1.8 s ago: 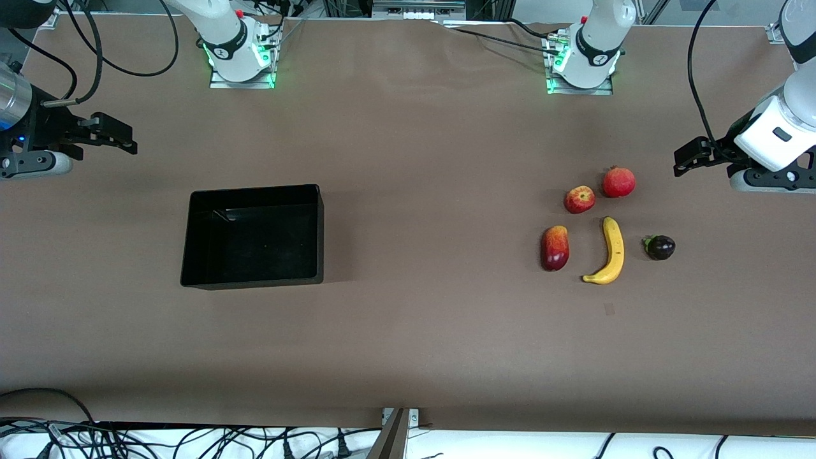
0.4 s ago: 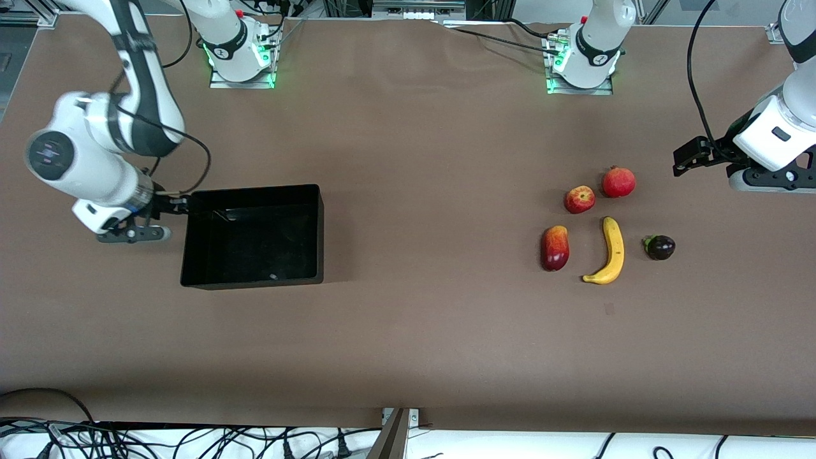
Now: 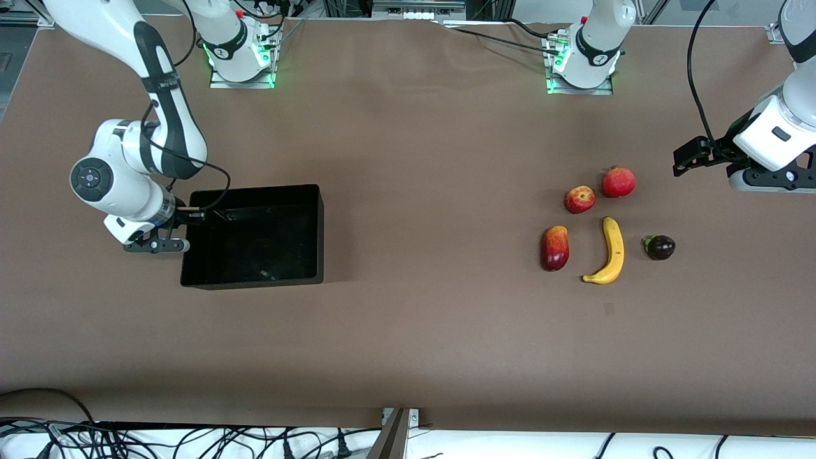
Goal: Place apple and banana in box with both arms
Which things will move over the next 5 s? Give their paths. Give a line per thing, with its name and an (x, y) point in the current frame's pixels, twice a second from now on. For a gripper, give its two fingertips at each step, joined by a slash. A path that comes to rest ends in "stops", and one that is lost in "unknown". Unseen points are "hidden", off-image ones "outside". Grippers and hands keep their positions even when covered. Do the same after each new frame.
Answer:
black box: (254, 236) (254, 236) (280, 244) (348, 252) (434, 248) (474, 241) (482, 236) stops
robot's left gripper: (677, 172)/(726, 173) (675, 172)/(724, 173) (675, 172)/(724, 173) (675, 172)/(724, 173) (675, 172)/(724, 173) (676, 172)/(725, 173) (681, 173)/(731, 174) (681, 173)/(730, 174) (681, 173)/(730, 174) (646, 189)/(689, 190) (593, 207)/(629, 206)
robot's right gripper: (177, 224)/(211, 224) (192, 230)/(216, 230) (210, 236)/(212, 236) (272, 243)/(273, 243) (383, 229)/(385, 229) (412, 226)/(413, 226) (416, 227)/(417, 227) (411, 229)/(429, 229) (319, 228)/(361, 230) (199, 184)/(245, 186) (134, 145)/(180, 145)

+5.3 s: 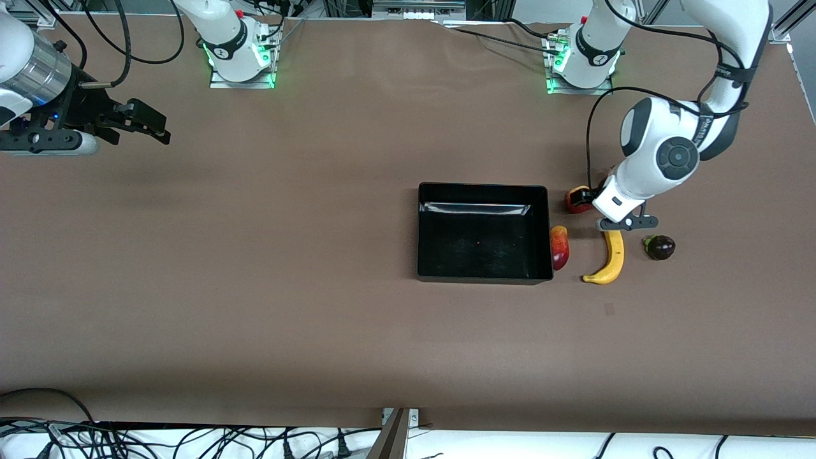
red-yellow apple: (580, 199) (580, 199) (581, 201) (605, 201) (549, 195) (515, 204) stops
robot's left gripper: (577, 203)/(611, 201) (567, 202)/(599, 200) (570, 205)/(592, 204) (593, 205)/(619, 204) (538, 198)/(563, 197) (502, 210)/(525, 207) (496, 214)/(526, 210) (549, 221)/(589, 218) (617, 251)/(655, 258) (601, 253)/(630, 260) (612, 256)/(624, 259)
robot's right gripper: (120, 140)/(167, 140) (112, 145)/(160, 146) (107, 158)/(156, 160) (103, 162)/(153, 164) stops

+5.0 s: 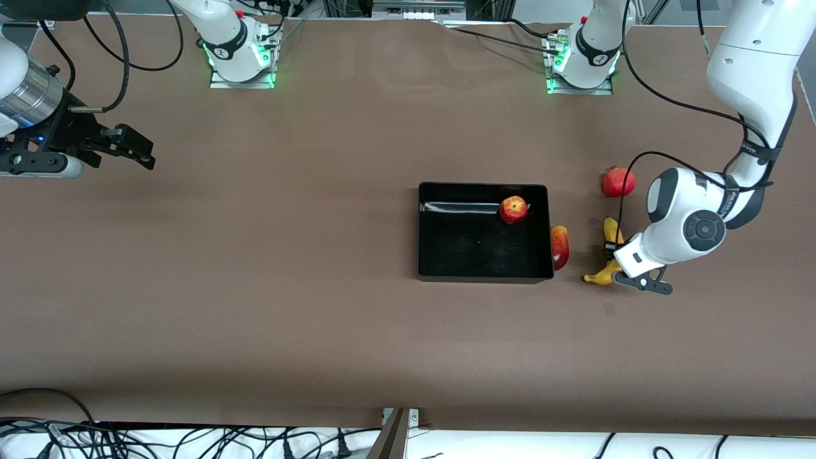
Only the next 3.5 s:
yellow banana: (611, 252) (577, 238) (496, 223) (464, 221) (467, 228) (471, 235) stops
robot's left gripper: (611, 256)/(623, 259) (594, 243)/(608, 244) (464, 213)/(477, 211) (467, 228)/(479, 226) (498, 241)/(533, 234) (609, 219)/(655, 220) (677, 176)/(730, 174) (670, 170)/(720, 168)

